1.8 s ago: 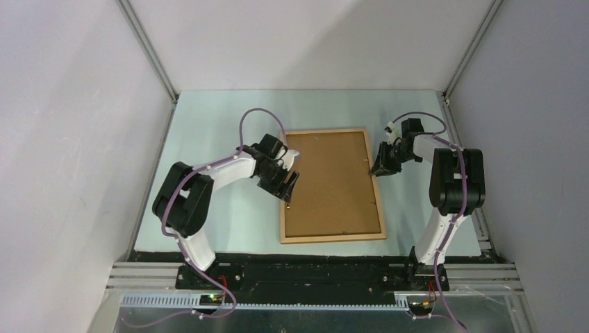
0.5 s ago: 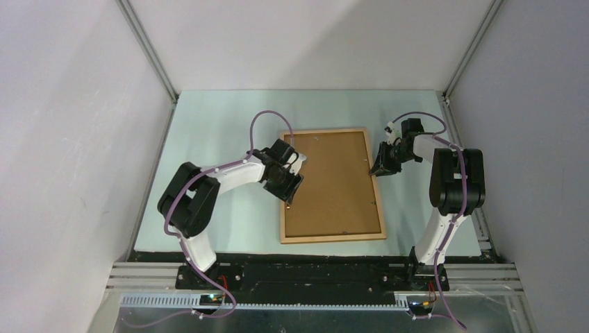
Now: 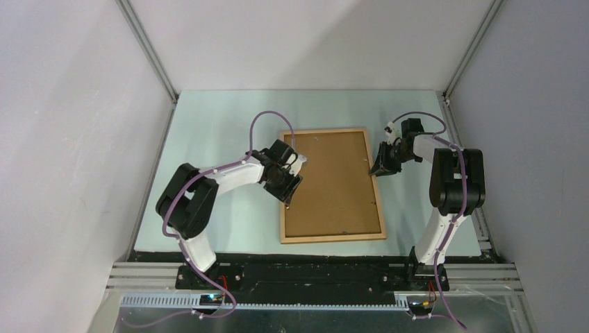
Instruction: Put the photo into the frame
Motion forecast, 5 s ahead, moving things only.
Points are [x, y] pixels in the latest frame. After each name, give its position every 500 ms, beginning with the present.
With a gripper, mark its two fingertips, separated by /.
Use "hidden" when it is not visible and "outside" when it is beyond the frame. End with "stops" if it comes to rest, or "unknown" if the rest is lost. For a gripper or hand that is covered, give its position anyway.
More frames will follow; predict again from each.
robot's left gripper: [280, 196]/[289, 203] [279, 199]/[288, 206] [278, 199]/[287, 207] [268, 182]/[282, 191] [259, 173]/[275, 179] [256, 171]/[272, 176] [253, 170]/[269, 174] [251, 165]/[268, 170] [252, 157]/[270, 163] [258, 158]/[270, 162] [263, 162]/[270, 165]
robot's right gripper: [372, 174]/[375, 175] [372, 174]/[375, 175] [372, 174]/[375, 175] [372, 174]/[375, 175] [370, 173]/[375, 173] [371, 164]/[374, 164] [371, 159]/[373, 158] [359, 152]/[361, 151] [340, 154]/[345, 144] [352, 149]/[363, 140] [376, 162]/[391, 158]

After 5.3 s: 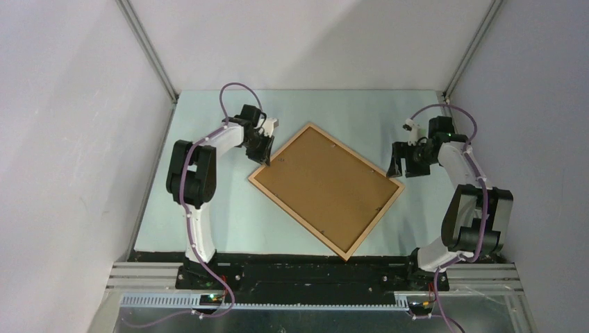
robot's left gripper: [266, 165]/[269, 166] [265, 170]/[267, 171] [262, 174]/[265, 174] [261, 177]/[264, 177] [260, 187]/[264, 187] [250, 192]/[265, 194] [257, 173]/[274, 177] [261, 173]/[278, 178] [268, 175]/[282, 180] [270, 175]/[279, 178] [271, 175]/[277, 177]
robot's right gripper: [388, 176]/[405, 175] [394, 186]/[412, 189] [391, 189]/[403, 194] [391, 185]/[396, 186] [390, 171]/[392, 171] [384, 155]/[385, 155] [384, 153]/[386, 153] [388, 153]/[389, 153] stops

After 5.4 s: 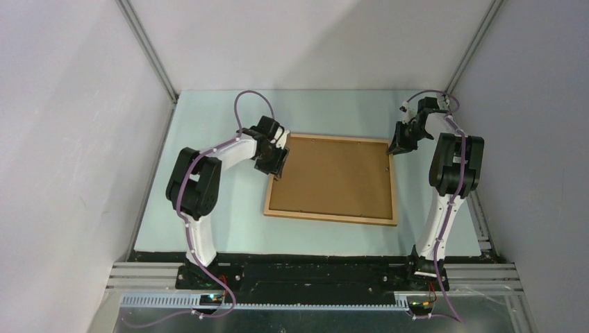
robot's left gripper: [270, 173]/[280, 177] [270, 165]/[281, 168] [274, 163]/[277, 164] stops
robot's right gripper: [389, 153]/[391, 153] [384, 152]/[394, 154] [390, 154]/[403, 157] [388, 164]/[401, 167] [387, 165]/[399, 167] [387, 165]/[398, 166] [386, 166]/[396, 166] [385, 166]/[393, 166] [387, 168]/[394, 168] [387, 169]/[394, 168] [389, 164]/[401, 165]

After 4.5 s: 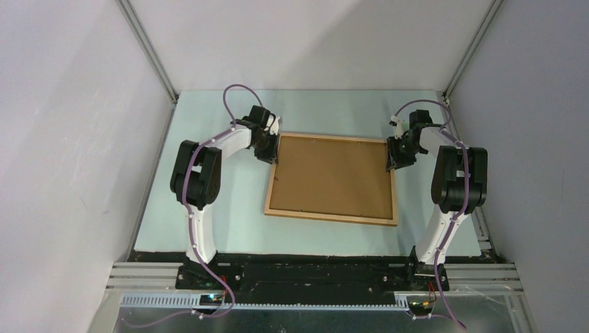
robot's left gripper: [274, 163]/[276, 163] [274, 163]/[276, 163] [271, 162]/[274, 162] [264, 162]/[275, 162] [247, 162]/[266, 161] [235, 161]/[256, 165] [236, 165]/[256, 171] stops
robot's right gripper: [387, 169]/[394, 168] [389, 164]/[401, 165] [373, 173]/[384, 168] [344, 207]/[350, 193] [344, 222]/[348, 207] [345, 221]/[350, 204] [345, 225]/[351, 203] [340, 226]/[346, 205] [342, 227]/[346, 212] [343, 225]/[346, 217] [344, 221]/[344, 219]

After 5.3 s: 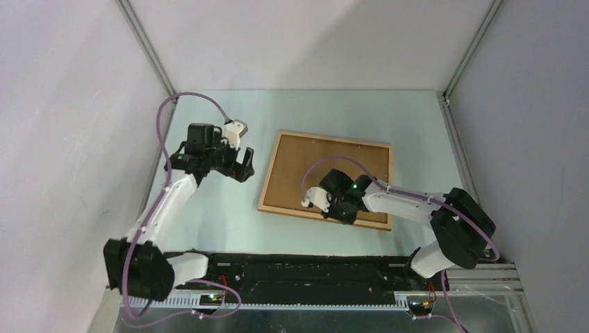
wooden picture frame: [329, 178] [329, 169] [331, 164] [333, 162] [335, 161] [335, 161] [336, 162] [334, 163] [327, 164] [336, 164] [344, 162]
robot's left gripper: [233, 160]/[253, 172] [257, 158]/[273, 183] [298, 155]/[302, 184] [313, 154]/[313, 174] [322, 158]/[321, 178] [328, 158]/[327, 176] [328, 165]/[327, 172] [327, 167]/[326, 174] [319, 164]/[319, 170] [330, 157]/[331, 164] [344, 151]/[347, 158]
robot's right gripper: [344, 220]/[345, 218] [340, 202]/[341, 200] [343, 180]/[344, 178] [349, 178]/[349, 177] [351, 176]/[352, 174] [352, 175]/[353, 173] [353, 175]/[354, 173] [355, 174]/[362, 161] [374, 148]/[394, 134] [395, 131]/[421, 125] [433, 106]/[458, 112]

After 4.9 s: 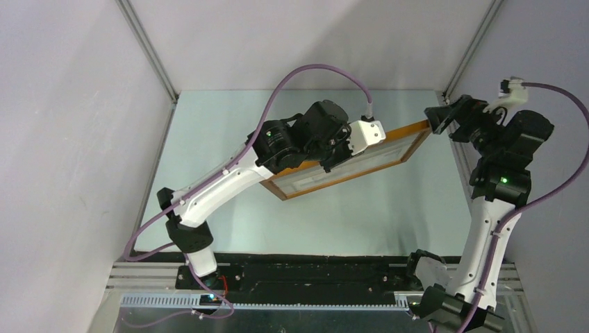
wooden picture frame: [344, 161] [342, 171] [333, 164] [327, 159] [321, 156] [315, 162] [312, 168] [315, 170] [316, 178] stops
robot's left gripper: [344, 151]/[347, 157] [346, 154]/[349, 159] [333, 137]/[338, 140] [323, 127]/[328, 129] [307, 124]/[312, 124] [291, 133]/[295, 132] [280, 146]/[284, 144] [283, 151]/[287, 149] [279, 170]/[289, 163] [279, 169]/[293, 161] [280, 169]/[294, 161]
robot's right gripper: [429, 109]/[454, 113] [444, 103]/[467, 113] [429, 114]/[452, 123] [405, 134]/[428, 140] [392, 147]/[414, 152] [377, 155]/[397, 159] [364, 162]/[381, 168] [358, 167]/[372, 175] stops

